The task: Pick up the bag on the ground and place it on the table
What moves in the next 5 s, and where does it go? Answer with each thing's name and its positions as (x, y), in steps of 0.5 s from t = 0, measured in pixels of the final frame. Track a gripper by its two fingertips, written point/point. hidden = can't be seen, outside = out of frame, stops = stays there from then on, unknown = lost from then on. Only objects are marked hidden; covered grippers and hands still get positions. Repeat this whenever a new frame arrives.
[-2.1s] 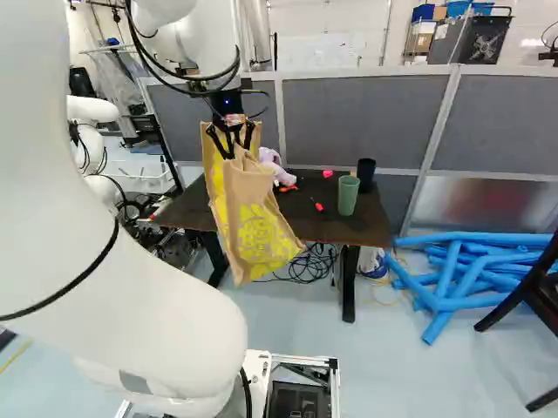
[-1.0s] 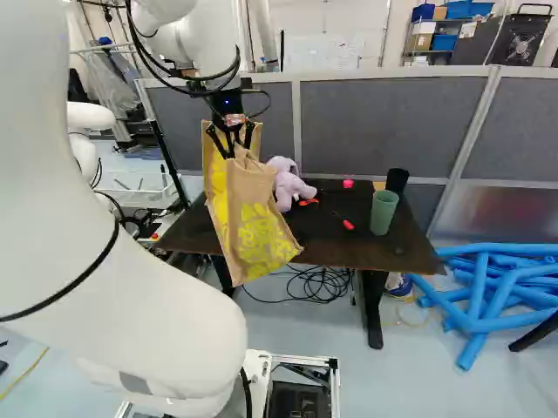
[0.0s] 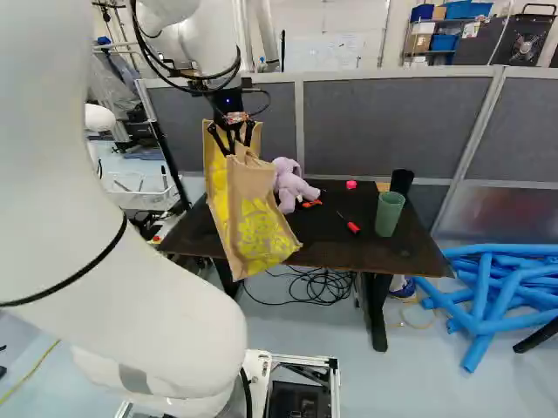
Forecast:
tan and yellow tote bag: (248, 206) (245, 200) (241, 195) (233, 190) (228, 187) (231, 189) (236, 193) (241, 195) (242, 199) stops
black gripper with orange fingertips: (232, 170)/(236, 169) (230, 168)/(234, 167) (226, 166)/(230, 165) (220, 164)/(224, 163) (216, 164)/(220, 163) (220, 168)/(224, 168) (226, 173)/(230, 172) (232, 177)/(236, 177) (235, 181)/(239, 180) (224, 179)/(248, 175) (215, 177)/(255, 171)

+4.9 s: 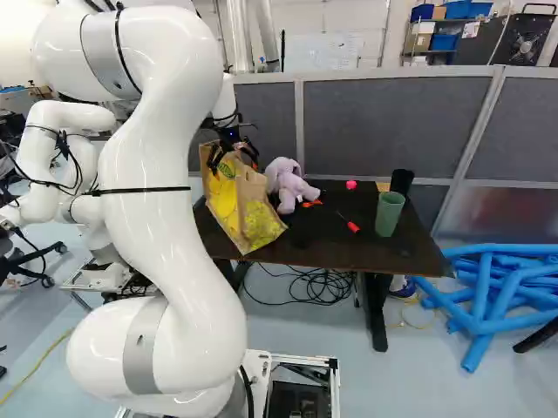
black gripper with orange fingertips: (215, 177)/(255, 171) (215, 177)/(255, 171) (215, 177)/(255, 171) (214, 176)/(255, 170) (214, 175)/(254, 169) (213, 173)/(253, 166) (212, 168)/(252, 161) (211, 162)/(251, 155) (207, 156)/(250, 149) (203, 149)/(248, 144) (202, 148)/(248, 142)

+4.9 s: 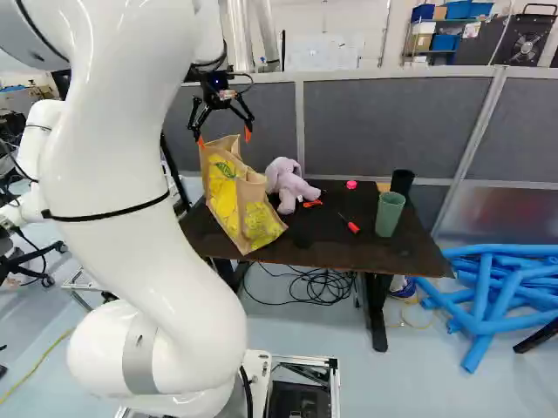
tan and yellow tote bag: (241, 199) (244, 192) (248, 185) (251, 179) (254, 173) (257, 167) stops
black gripper with orange fingertips: (202, 147)/(248, 142) (203, 150)/(248, 142) (204, 152)/(248, 142) (204, 152)/(248, 142) (204, 152)/(248, 142) (204, 152)/(248, 142) (204, 152)/(248, 142) (204, 152)/(248, 142) (206, 154)/(251, 144) (211, 159)/(255, 148) (218, 165)/(259, 154)

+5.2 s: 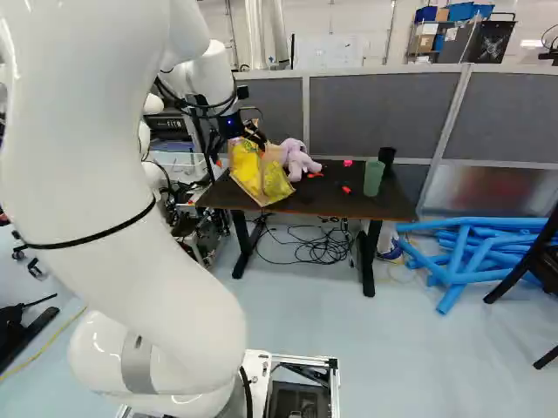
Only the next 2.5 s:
black gripper with orange fingertips: (221, 168)/(261, 158) (228, 176)/(264, 166) (231, 187)/(265, 175) (231, 199)/(260, 187) (224, 212)/(252, 199) (217, 225)/(243, 211)

